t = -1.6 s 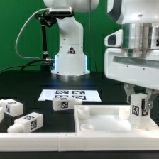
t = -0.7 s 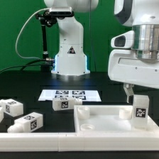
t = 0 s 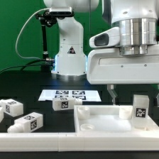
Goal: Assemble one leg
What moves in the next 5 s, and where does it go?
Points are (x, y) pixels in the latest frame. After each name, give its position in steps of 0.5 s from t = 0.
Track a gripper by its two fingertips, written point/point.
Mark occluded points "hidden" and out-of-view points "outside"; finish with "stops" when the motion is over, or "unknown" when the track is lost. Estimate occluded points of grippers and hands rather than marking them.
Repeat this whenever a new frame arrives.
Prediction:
gripper: (121, 105)/(153, 105) (130, 105)/(143, 106) (127, 105)/(137, 107) (132, 105)/(134, 108) (126, 100)/(144, 103) (121, 101)/(151, 102) (125, 100)/(157, 100) (134, 108)/outside (138, 108)/(152, 108) (134, 108)/(146, 111) (134, 106)/(142, 111)

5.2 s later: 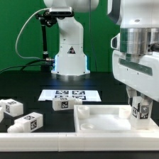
gripper: (135, 106)/(141, 111) (137, 107)/(139, 111) (126, 104)/(150, 111) (123, 106)/(154, 109) (127, 107)/(150, 109) (133, 106)/(145, 110) (138, 105)/(141, 110) (140, 105)/(139, 109) (136, 101)/(148, 109) (127, 102)/(156, 108) (125, 105)/(155, 108)

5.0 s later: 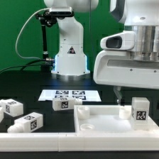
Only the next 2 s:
gripper: (125, 105)/(155, 108) (134, 106)/(147, 108) (136, 105)/(144, 109) (139, 105)/(141, 109) (139, 104)/(141, 110)

